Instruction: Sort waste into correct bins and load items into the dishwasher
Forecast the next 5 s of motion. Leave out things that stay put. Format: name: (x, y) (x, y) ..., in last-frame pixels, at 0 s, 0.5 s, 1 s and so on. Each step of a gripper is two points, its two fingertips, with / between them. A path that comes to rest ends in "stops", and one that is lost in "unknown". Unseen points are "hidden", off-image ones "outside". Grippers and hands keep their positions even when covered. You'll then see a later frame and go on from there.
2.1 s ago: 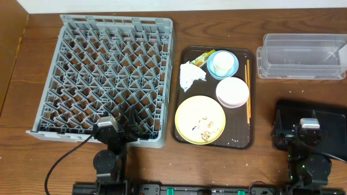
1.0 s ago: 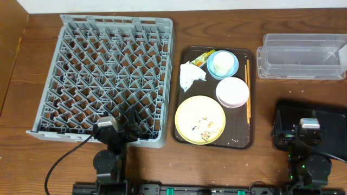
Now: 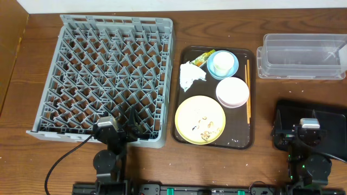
crumpled white napkin: (191, 75) (191, 75) (191, 75) (191, 75) (191, 75) (191, 75) (191, 75) (192, 77) (201, 73) (237, 60) (289, 57)
right gripper: (278, 110)/(314, 111) (274, 120)/(301, 106) (284, 105)/(307, 83) (244, 71)/(265, 51) (189, 76)/(197, 57) (183, 79)/(195, 66) (188, 76)/(200, 68) (190, 77)/(196, 73) (199, 69)/(202, 66) (237, 52)/(241, 46) (283, 42)/(288, 28)

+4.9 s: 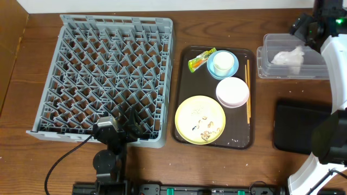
yellow-green snack wrapper: (201, 60) (201, 60) (201, 60) (202, 59) (203, 58) (203, 51) (205, 31) hidden (305, 62) hidden hidden
right gripper: (294, 43)/(300, 29) (240, 37)/(243, 25) (183, 64)/(199, 54) (190, 69)/(202, 56) (194, 64)/(201, 57) (196, 59)/(200, 56) (207, 45)/(211, 42) (282, 48)/(285, 45) (304, 61)/(292, 39) (223, 53)/(216, 44) (217, 76)/(221, 70)

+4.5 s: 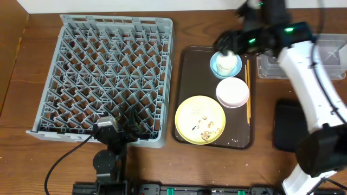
pale pink bowl: (233, 92) (233, 92) (233, 92) (233, 92) (233, 96) (214, 61) (174, 42) (138, 59) (126, 60) (120, 56) (125, 53)
right gripper: (223, 53)/(216, 44) (217, 76)/(221, 70) (211, 100)/(226, 96) (213, 100)/(224, 98) (216, 101)/(222, 99) (201, 67)/(204, 64) (168, 48)/(169, 44) (133, 63)/(133, 59) (122, 62)/(122, 59) (117, 58)/(117, 55) (122, 56)/(121, 53)

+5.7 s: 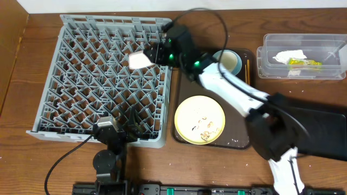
white cup: (226, 62) (226, 62) (226, 62) (223, 63) (219, 63) (185, 46) (133, 46) (110, 71) (118, 84) (131, 84) (139, 85)
light blue bowl: (226, 64) (226, 64) (226, 64) (224, 65) (222, 66) (218, 67) (218, 67) (218, 67) (218, 67) hidden hidden
right gripper: (146, 57)/(144, 50) (180, 58)/(188, 53) (213, 64)/(233, 63) (211, 64)/(230, 64) (209, 64)/(226, 64) (183, 49)/(191, 46) (139, 51)/(135, 42) (119, 73)/(114, 64) (129, 81)/(123, 72) (145, 74)/(138, 65) (152, 63)/(147, 57)

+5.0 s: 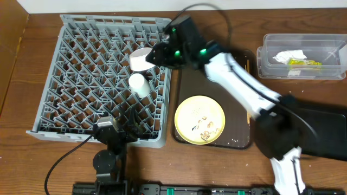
light blue bowl: hidden (218, 67) (218, 67) (217, 66) (214, 61) (207, 50) (193, 55) (164, 60) (128, 71) (104, 86) (96, 90)
left gripper: (103, 108)/(133, 108) (103, 108)/(133, 108) (103, 108)/(133, 108) (103, 108)/(133, 108) (103, 108)/(133, 108) (103, 108)/(133, 108) (81, 112)/(107, 102) (46, 146)/(64, 121) (25, 184)/(31, 153) (28, 194)/(28, 171) (28, 194)/(28, 171)
right gripper: (152, 63)/(147, 57) (190, 63)/(197, 53) (198, 74)/(210, 71) (201, 72)/(207, 70) (199, 67)/(203, 65) (192, 60)/(196, 57) (178, 67)/(182, 64) (151, 72)/(154, 68) (116, 80)/(118, 77) (93, 91)/(94, 88) (84, 91)/(86, 87)

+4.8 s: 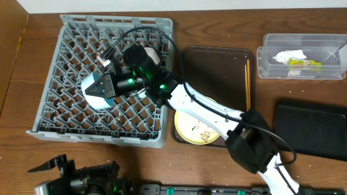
light blue bowl: (97, 91) (97, 92) (99, 95) (101, 94) (102, 94) (105, 94) (111, 93) (118, 98) (123, 103) (125, 104) (127, 105)
right gripper: (85, 93)/(87, 89) (85, 90)/(86, 86) (87, 90)/(89, 87) (89, 90)/(91, 86) (91, 89)/(92, 86) (95, 87)/(97, 83) (107, 88)/(108, 80) (114, 87)/(112, 75) (119, 89)/(115, 76) (120, 102)/(116, 91) (123, 109)/(121, 96)

